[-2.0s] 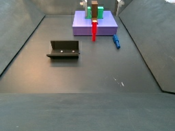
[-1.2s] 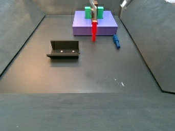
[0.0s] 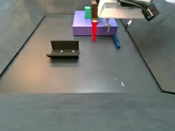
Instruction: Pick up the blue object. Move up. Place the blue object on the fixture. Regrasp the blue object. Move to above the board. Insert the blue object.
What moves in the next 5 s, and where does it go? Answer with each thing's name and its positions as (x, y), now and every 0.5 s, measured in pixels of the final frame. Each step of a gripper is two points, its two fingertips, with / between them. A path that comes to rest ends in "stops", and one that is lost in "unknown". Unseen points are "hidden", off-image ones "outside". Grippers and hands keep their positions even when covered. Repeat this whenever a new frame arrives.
blue peg: (116, 41) (116, 41) (116, 41) (116, 41) (118, 41) (119, 41) (119, 39) (120, 36) (121, 32) (121, 30) (121, 31)
gripper: (108, 31)/(124, 31) (108, 34)/(123, 35) (108, 36)/(124, 36) (109, 38)/(124, 38) (113, 38)/(120, 38) (113, 37)/(119, 37) (113, 36)/(119, 36) (112, 35)/(119, 35) (114, 26)/(121, 26) (114, 27)/(121, 27) (113, 28)/(121, 28)

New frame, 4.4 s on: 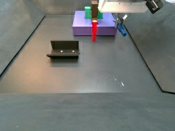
blue peg: (121, 29) (121, 31) (120, 33) (117, 31) (110, 26) (102, 24) (93, 23) (84, 23) (76, 25) (68, 29) (63, 37)
gripper: (114, 26)/(121, 26) (113, 28)/(121, 28) (112, 29)/(120, 29) (110, 28)/(118, 28) (104, 20)/(113, 20) (96, 17)/(105, 18) (89, 17)/(98, 17) (79, 15)/(88, 17) (72, 17)/(81, 19) (64, 21)/(73, 22) (60, 27)/(68, 29)

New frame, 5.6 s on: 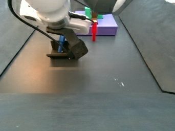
gripper: (58, 31)/(67, 33) (60, 34)/(68, 36) (54, 31)/(73, 35) (44, 17)/(65, 24) (37, 17)/(59, 24) (31, 17)/(53, 24) (28, 18)/(50, 24) (32, 21)/(54, 26) (40, 21)/(62, 27) (51, 23)/(71, 29) (55, 29)/(75, 34)

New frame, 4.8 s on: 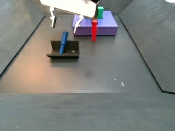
blue peg: (64, 42) (64, 42) (64, 42) (64, 42) (64, 42) (64, 42) (65, 42) (66, 42) (66, 42) (66, 37) (62, 15)
gripper: (53, 26)/(73, 32) (57, 31)/(76, 35) (56, 33)/(75, 36) (55, 35)/(74, 39) (56, 34)/(75, 38) (57, 36)/(76, 39) (60, 36)/(72, 38) (62, 36)/(70, 38) (62, 36)/(71, 37) (63, 36)/(72, 37) (57, 7)/(68, 9)

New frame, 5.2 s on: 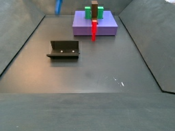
blue peg: (59, 1) hidden hidden hidden hidden hidden hidden hidden (93, 1) (94, 3) (94, 5)

